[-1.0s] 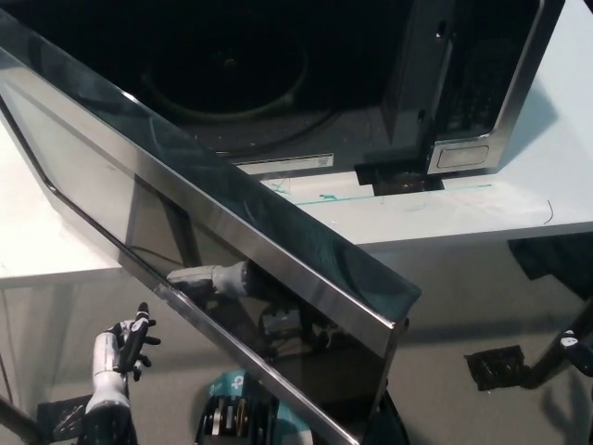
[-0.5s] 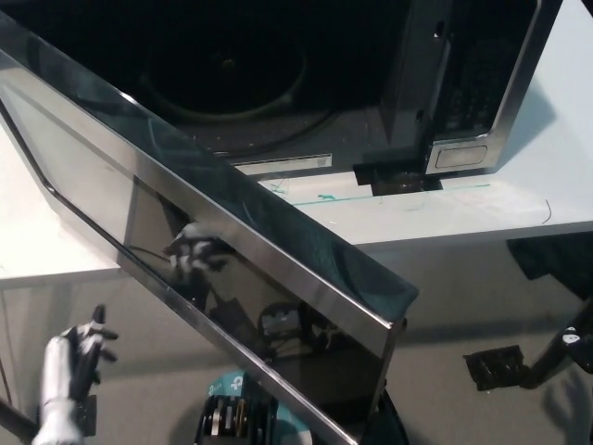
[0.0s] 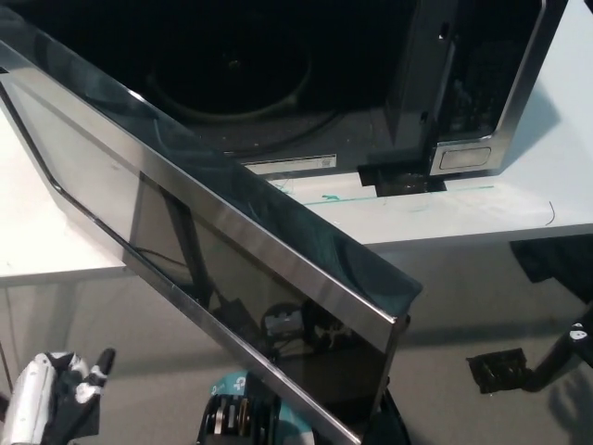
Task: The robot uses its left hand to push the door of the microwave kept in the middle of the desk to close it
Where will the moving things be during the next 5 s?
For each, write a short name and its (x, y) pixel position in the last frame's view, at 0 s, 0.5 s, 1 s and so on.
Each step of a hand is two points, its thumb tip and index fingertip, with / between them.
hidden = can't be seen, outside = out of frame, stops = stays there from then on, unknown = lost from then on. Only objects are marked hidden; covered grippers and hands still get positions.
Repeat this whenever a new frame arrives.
stainless steel and glass microwave door: (196, 232) (196, 232) (207, 224) (238, 172) (231, 109) (228, 96) stops
left robot hand: (110, 350)/(87, 373) (175, 317)/(162, 271) (238, 299)/(197, 262) (264, 230)/(215, 215) (264, 152)/(215, 139) (270, 142)/(221, 125) (255, 186)/(187, 177) (235, 279)/(164, 277) (204, 358)/(156, 367) (205, 347)/(173, 353) (196, 311)/(168, 335)
right robot hand: (574, 327)/(591, 363) (577, 326)/(591, 363) (579, 329)/(591, 366) (581, 332)/(591, 369) (582, 339)/(591, 374) (579, 350)/(591, 384) (577, 350)/(591, 383) (576, 349)/(591, 383) (576, 351)/(591, 385) (574, 342)/(591, 376) (574, 340)/(591, 375)

